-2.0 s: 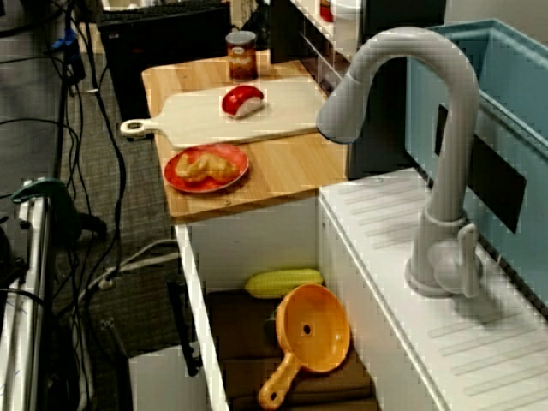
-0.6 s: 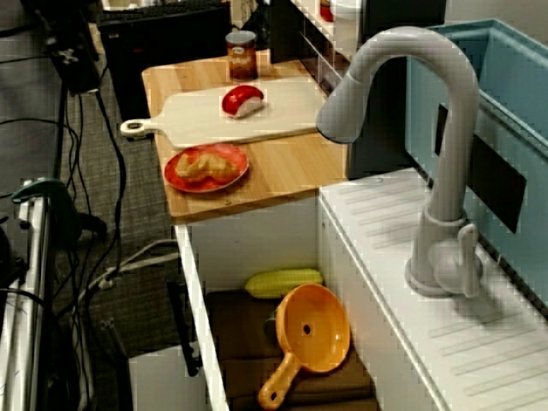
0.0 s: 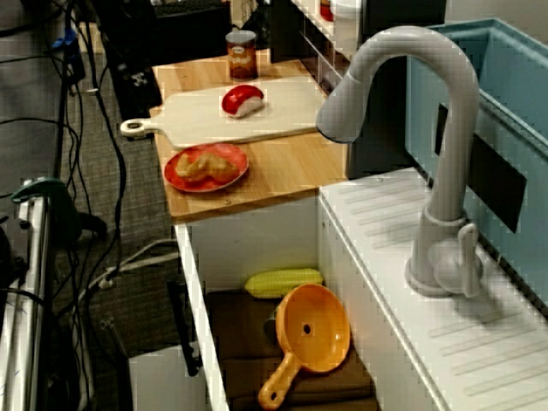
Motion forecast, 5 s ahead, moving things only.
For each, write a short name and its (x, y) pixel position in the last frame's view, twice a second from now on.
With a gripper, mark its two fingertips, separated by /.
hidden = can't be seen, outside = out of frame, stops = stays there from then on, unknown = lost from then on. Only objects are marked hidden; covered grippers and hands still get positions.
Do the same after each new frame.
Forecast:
black robot gripper: (149, 106)/(144, 77) (164, 110)/(158, 80) (164, 110)/(158, 80) (170, 116)/(164, 87) (199, 151)/(193, 118) (191, 150)/(189, 119) (194, 152)/(198, 123) (200, 160)/(205, 131) (200, 170)/(205, 140) (197, 172)/(203, 143) (195, 171)/(201, 142)

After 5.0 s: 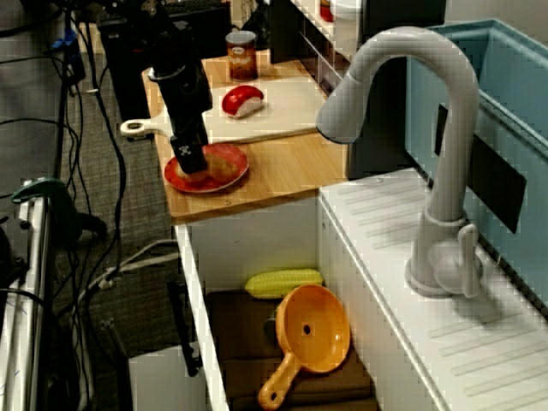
toy chicken piece: (206, 168) (206, 168) (206, 166) (206, 165) (206, 163) (206, 161) (201, 158) (199, 154) (196, 150) (213, 165) (213, 165)
black robot gripper: (195, 171)/(201, 142) (192, 172)/(196, 143) (190, 176)/(195, 147) (189, 181)/(194, 152) (193, 183)/(195, 156) (195, 183)/(196, 160) (192, 177)/(193, 158) (188, 174)/(189, 154) (184, 169)/(185, 149) (183, 157)/(184, 138) (184, 154)/(186, 133)

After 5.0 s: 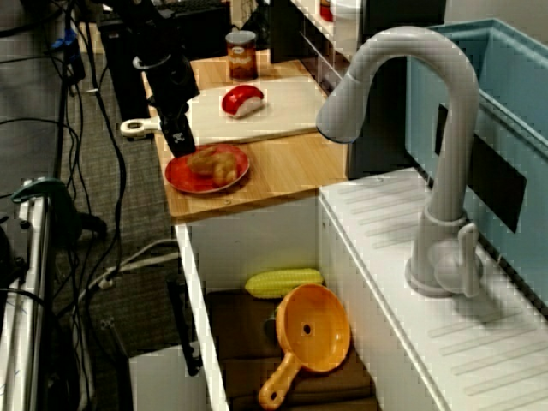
black robot gripper: (184, 154)/(186, 133) (184, 161)/(191, 131) (188, 162)/(210, 135) (192, 158)/(223, 135) (199, 156)/(228, 134) (198, 163)/(227, 140) (197, 170)/(225, 148) (202, 174)/(228, 152) (205, 173)/(230, 149) (210, 174)/(235, 150) (213, 174)/(234, 151)

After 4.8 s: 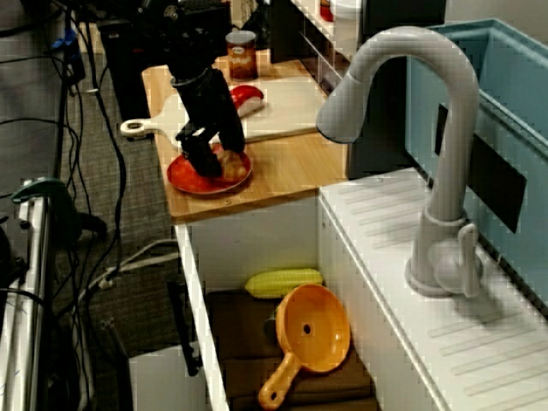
black robot gripper: (212, 176)/(235, 152) (213, 172)/(233, 150) (210, 162)/(225, 146) (203, 144)/(212, 136) (203, 144)/(214, 122) (204, 152)/(201, 127) (212, 150)/(193, 131) (220, 147)/(193, 134) (225, 150)/(195, 138) (230, 153)/(197, 144) (235, 161)/(199, 156)

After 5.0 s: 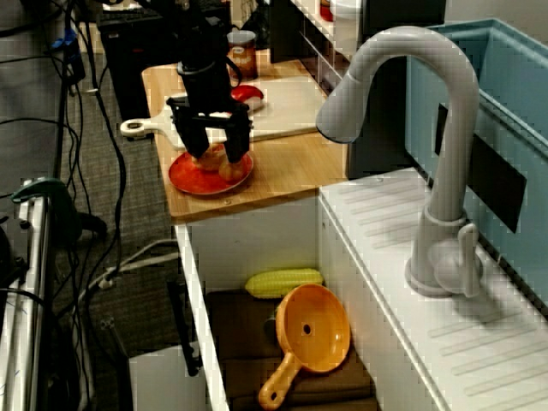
toy chicken piece: (219, 162) (215, 163) (216, 160) (216, 159) (215, 158) (212, 159) (202, 159) (198, 166) stops
black robot gripper: (235, 161)/(199, 156) (230, 167)/(192, 163) (236, 166)/(195, 164) (237, 166)/(195, 164) (234, 166)/(197, 164) (230, 166)/(201, 163) (222, 164)/(195, 160) (218, 147)/(192, 145) (218, 133)/(191, 132) (218, 138)/(187, 135) (217, 152)/(182, 145)

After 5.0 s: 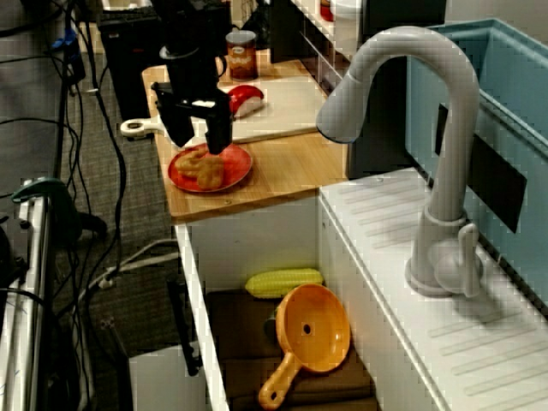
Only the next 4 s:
black robot gripper: (217, 152)/(182, 145) (212, 157)/(187, 143) (211, 164)/(214, 140) (202, 171)/(227, 144) (190, 173)/(222, 147) (179, 171)/(217, 149) (182, 169)/(222, 148) (185, 174)/(227, 152) (186, 182)/(228, 161)

